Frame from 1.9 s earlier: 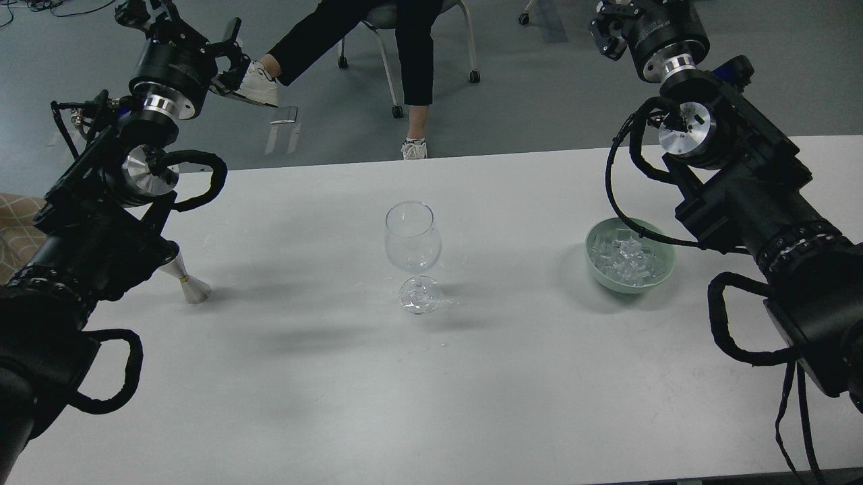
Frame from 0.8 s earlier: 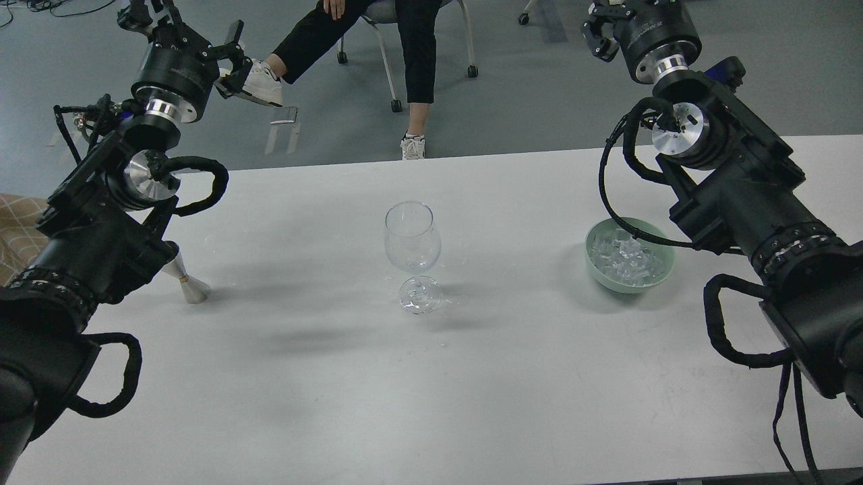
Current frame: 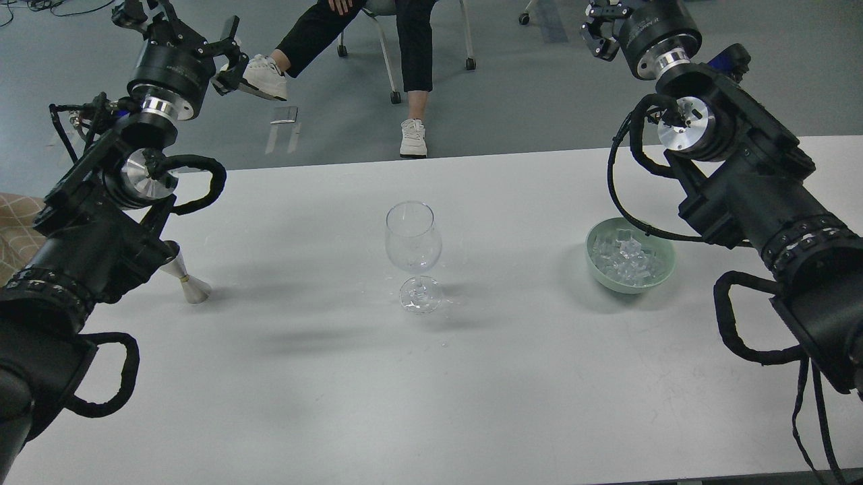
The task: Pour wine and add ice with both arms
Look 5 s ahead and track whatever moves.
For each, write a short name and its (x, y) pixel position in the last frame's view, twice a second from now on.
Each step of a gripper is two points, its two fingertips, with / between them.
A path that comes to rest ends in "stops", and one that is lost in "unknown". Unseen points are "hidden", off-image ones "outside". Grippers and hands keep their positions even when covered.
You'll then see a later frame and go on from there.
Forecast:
robot's left gripper: outside/(231, 16) outside/(194, 27) (55, 86)/(139, 119) (76, 207)/(155, 229) (97, 254)/(166, 262) (122, 286)/(169, 290) (154, 295)/(196, 300) (153, 277)/(187, 279) (155, 272)/(186, 274) (165, 259)/(195, 260) (160, 261)/(190, 261)
robot's right gripper: outside outside outside/(593, 10) outside/(594, 25) outside/(603, 33) outside/(609, 42) (659, 0)/(611, 52) (665, 2)/(617, 54) (666, 10)/(619, 61) (666, 12)/(619, 63) (665, 17)/(618, 67)

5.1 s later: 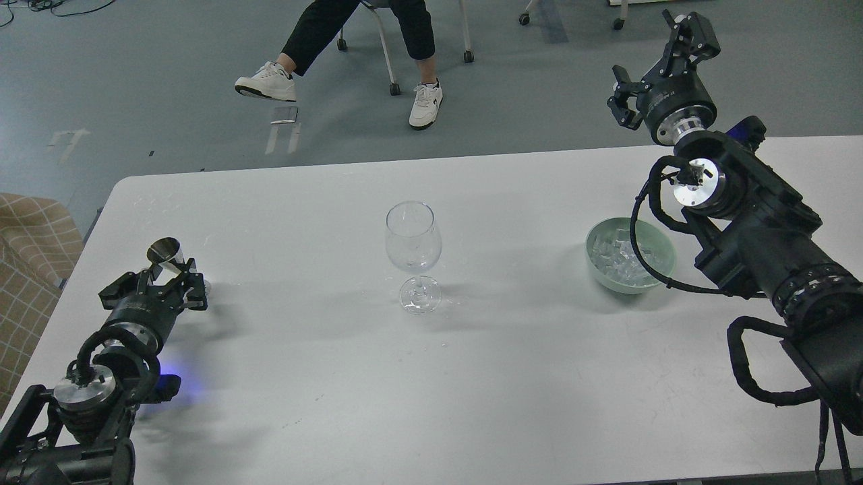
steel jigger: (178, 269) (169, 268) (158, 251) (142, 186) (164, 146) (256, 140) (313, 147) (348, 169) (351, 187) (357, 190) (352, 185)
robot's left gripper: (158, 260)/(188, 260) (159, 255)/(180, 255) (153, 242)/(170, 242) (144, 182)/(156, 183) (174, 144)/(181, 145) (255, 141)/(262, 144) (332, 145)/(338, 150) (357, 162)/(363, 168) (356, 180)/(360, 186) (360, 181)/(364, 188) (352, 174)/(355, 180)
robot's right gripper: (665, 16)/(618, 67) (665, 20)/(618, 70) (665, 21)/(619, 71) (670, 22)/(623, 72) (694, 23)/(646, 73) (712, 23)/(662, 73) (718, 31)/(668, 80) (720, 36)/(670, 85) (735, 31)/(683, 80) (745, 28)/(692, 78) (747, 27)/(694, 77)

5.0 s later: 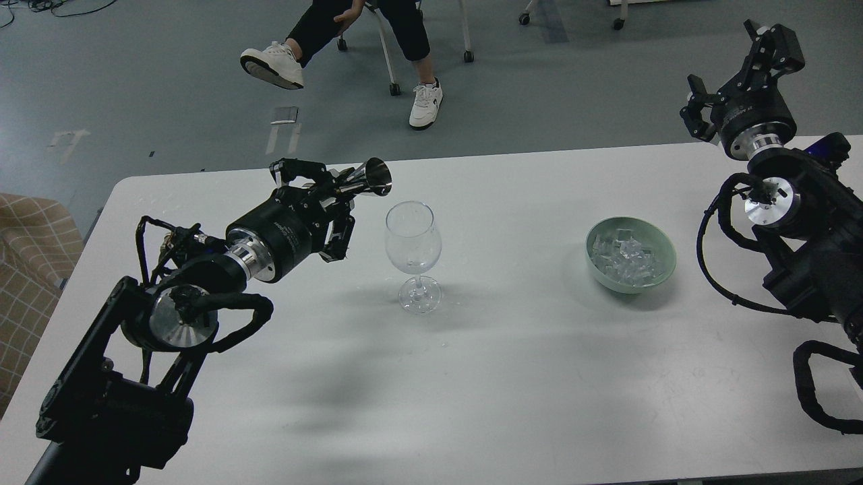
steel jigger: (352, 185) (357, 185) (359, 187) (363, 187) (365, 174) (367, 172) (373, 162) (380, 155) (380, 158) (349, 158) (250, 138)
robot's left gripper: (352, 174)/(355, 181) (358, 174)/(361, 181) (359, 176)/(361, 183) (361, 174)/(363, 181) (361, 158)/(363, 165) (362, 157)/(363, 164) (370, 139)/(370, 146) (375, 129)/(374, 135) (375, 131)/(374, 138) (349, 140)/(350, 147) (237, 118)/(244, 123)
robot's right gripper: (747, 27)/(694, 77) (747, 27)/(694, 76) (747, 27)/(694, 76) (749, 28)/(695, 77) (749, 27)/(695, 77) (756, 25)/(701, 75) (756, 26)/(702, 76) (761, 31)/(706, 80) (762, 32)/(708, 81) (765, 35)/(710, 84) (757, 36)/(703, 85)

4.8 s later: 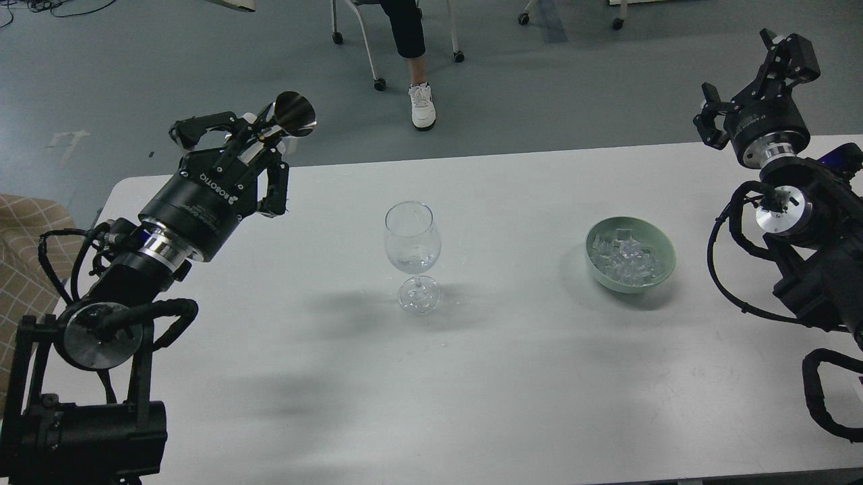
steel jigger: (276, 131) (189, 156) (203, 188) (197, 207) (196, 213) (211, 227) (214, 225) (217, 231) stops
robot's left gripper: (276, 111)/(282, 117) (195, 158)/(201, 160) (213, 187)/(219, 188) (201, 203)/(207, 204) (195, 212)/(209, 213) (206, 218)/(223, 218) (205, 214)/(225, 215) (201, 214)/(226, 215) (195, 212)/(230, 214) (183, 184)/(227, 188) (144, 105)/(209, 119)
robot's right gripper: (762, 36)/(708, 85) (755, 35)/(702, 84) (756, 42)/(704, 91) (763, 55)/(711, 102) (764, 54)/(713, 102) (759, 56)/(708, 103) (759, 57)/(708, 104) (759, 56)/(708, 104) (759, 56)/(708, 103) (759, 55)/(707, 103) (760, 39)/(707, 88)

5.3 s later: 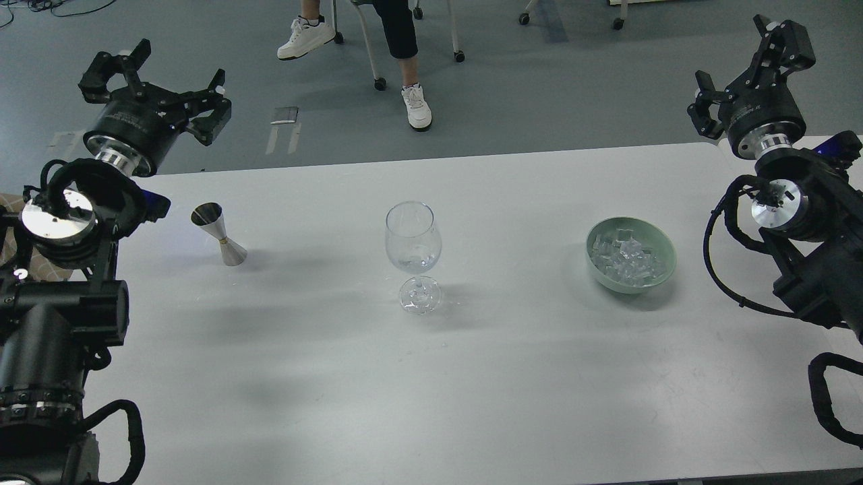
robot's left gripper: (148, 43)/(217, 71) (156, 24)/(219, 69) outside/(164, 35) (95, 9)/(169, 51) (110, 24)/(181, 64) (125, 36)/(195, 73) (128, 45)/(196, 82) (130, 48)/(198, 83) (132, 54)/(200, 89) stops
robot's right gripper: (756, 22)/(701, 73) outside/(717, 43) outside/(718, 30) (642, 88)/(686, 83) (645, 180)/(686, 168) (600, 215)/(630, 204) (612, 234)/(634, 225) (621, 242)/(647, 231) (626, 249)/(652, 238) (626, 252)/(651, 242) (622, 250)/(642, 241)

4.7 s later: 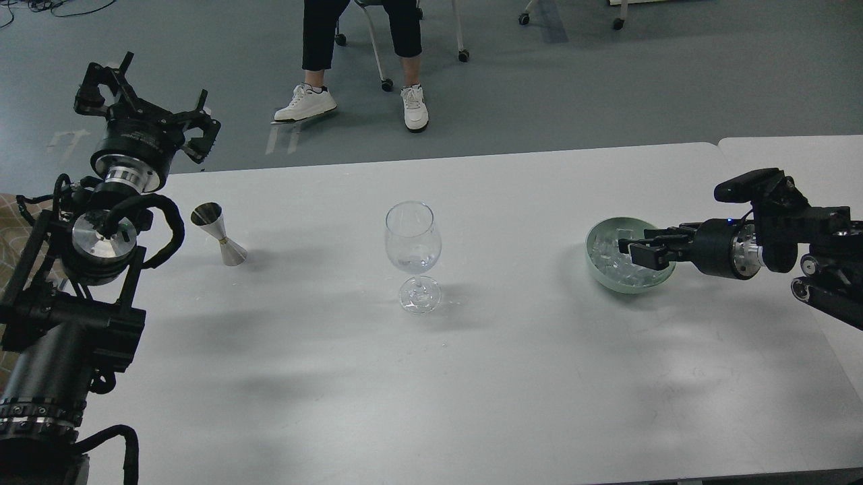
clear ice cube: (628, 251) (628, 251) (628, 251) (628, 251) (619, 204) (513, 126) (429, 162) (390, 200) (408, 238) (411, 250) (414, 255)
robot's left gripper: (130, 57)/(199, 91) (126, 57)/(195, 91) (126, 58)/(195, 91) (127, 58)/(196, 91) (125, 58)/(194, 91) (124, 57)/(193, 91) (111, 49)/(182, 83) (104, 49)/(176, 82) (104, 51)/(176, 84) (105, 51)/(176, 84) (115, 54)/(186, 87)
robot's right gripper: (623, 251)/(646, 241) (625, 252)/(642, 245) (628, 253)/(639, 248) (630, 252)/(635, 250) (617, 204)/(622, 201) (508, 125)/(511, 122) (385, 172)/(388, 168) (388, 192)/(393, 186) (390, 198)/(403, 183) (383, 183)/(415, 149) outside

